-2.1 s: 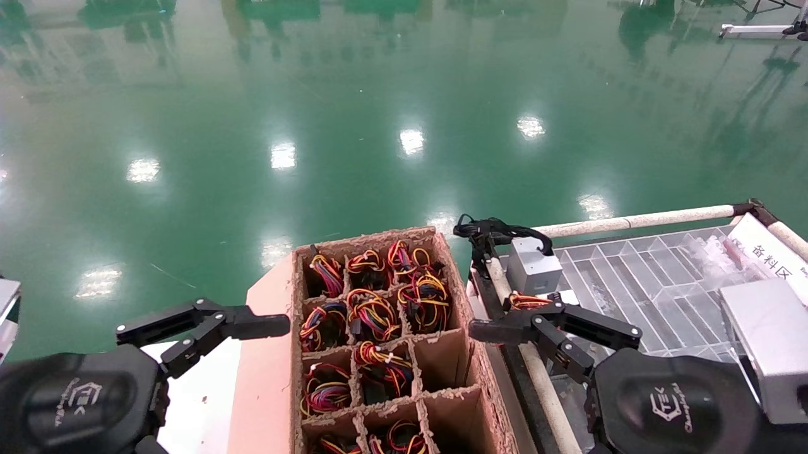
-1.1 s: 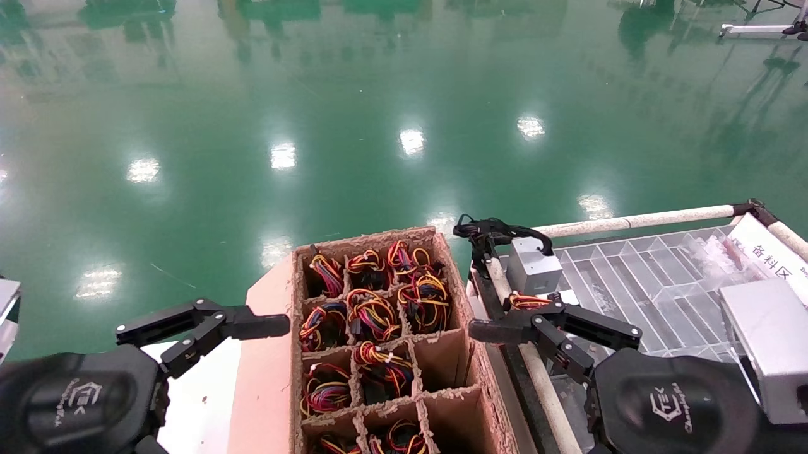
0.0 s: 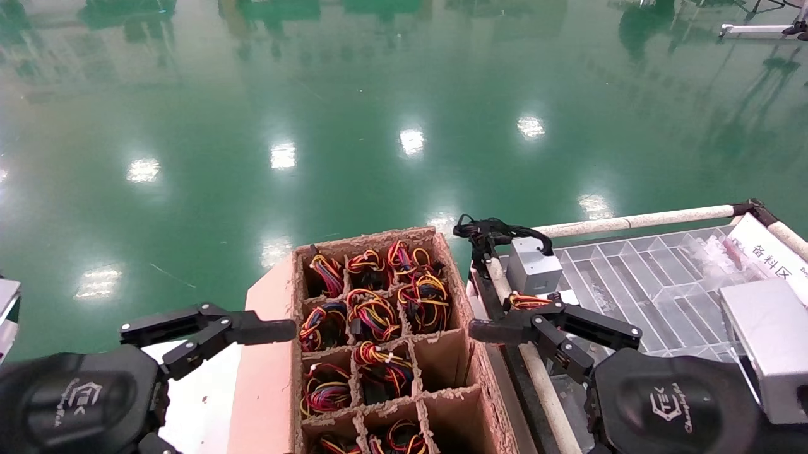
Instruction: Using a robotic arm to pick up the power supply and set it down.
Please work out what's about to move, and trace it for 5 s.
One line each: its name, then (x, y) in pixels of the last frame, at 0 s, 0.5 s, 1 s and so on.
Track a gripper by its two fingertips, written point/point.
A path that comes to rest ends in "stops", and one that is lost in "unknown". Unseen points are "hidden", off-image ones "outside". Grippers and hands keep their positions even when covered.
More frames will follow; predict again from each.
grey power supply with coloured cables: (384, 375) (384, 375) (384, 375) (384, 375) (384, 375) (384, 375) (384, 375) (384, 375) (383, 372) (382, 368) (390, 337)
robot's left gripper: outside/(290, 328) (301, 433)/(301, 344) (310, 399)/(310, 369) (311, 387)/(311, 380) (311, 389)/(311, 378) (309, 408)/(308, 362) (297, 443)/(298, 337) outside/(288, 326) stops
robot's right gripper: outside/(477, 360) outside/(477, 360) outside/(477, 360) outside/(477, 360) outside/(472, 352) (430, 415)/(441, 342) (398, 417)/(407, 354) (388, 400)/(395, 352) (389, 388)/(393, 364) (390, 371)/(391, 364) (400, 294)/(401, 290)

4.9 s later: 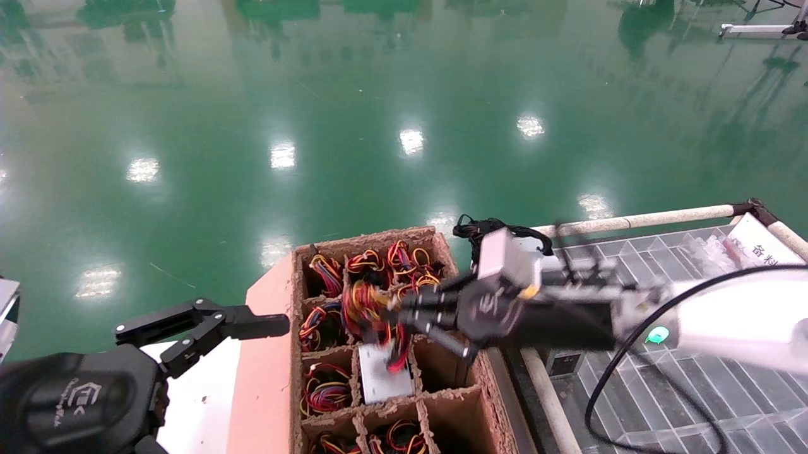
grey power supply with coloured cables: (383, 349) (420, 288) (607, 211) (632, 299) (626, 333) (608, 356) (597, 356) (587, 357) (592, 361) (596, 364) (584, 375)
robot's right gripper: (393, 314)/(394, 311) (467, 215)/(468, 210) (619, 173)/(620, 168) (665, 244)/(667, 240) (661, 286)/(662, 282) (626, 305)/(628, 302) (607, 311)/(608, 307) (604, 319)/(604, 316) (615, 323)/(616, 320) (621, 325)/(622, 321) (618, 330)/(624, 316)

